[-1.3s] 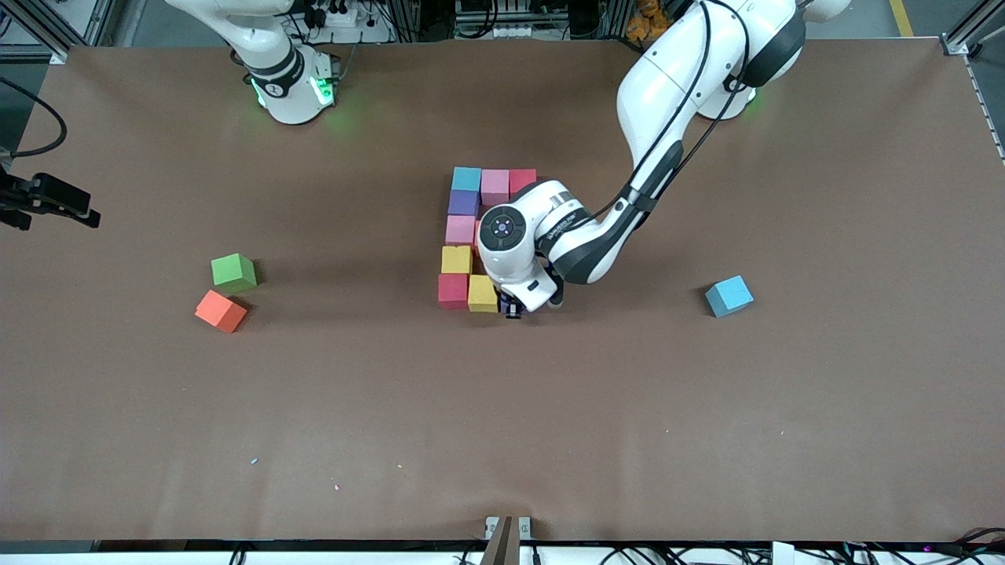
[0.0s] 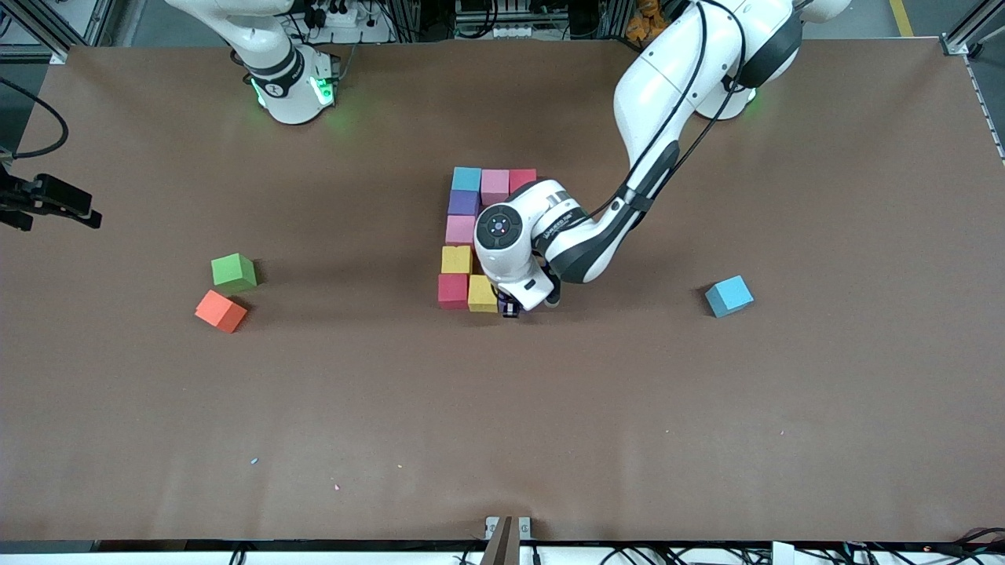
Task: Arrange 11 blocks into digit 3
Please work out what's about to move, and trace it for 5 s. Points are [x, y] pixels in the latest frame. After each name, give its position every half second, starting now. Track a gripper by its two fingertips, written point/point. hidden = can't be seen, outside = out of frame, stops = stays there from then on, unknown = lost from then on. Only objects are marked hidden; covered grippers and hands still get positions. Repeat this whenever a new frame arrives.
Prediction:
robot's left gripper: [515, 309]/[516, 286] [513, 317]/[514, 279] [506, 317]/[508, 276] [554, 325]/[565, 278] [682, 361]/[706, 314] [770, 340]/[807, 298] [810, 293]/[865, 262] [852, 211]/[916, 195] [808, 181]/[875, 174] [797, 195]/[863, 190] [814, 207]/[881, 204]

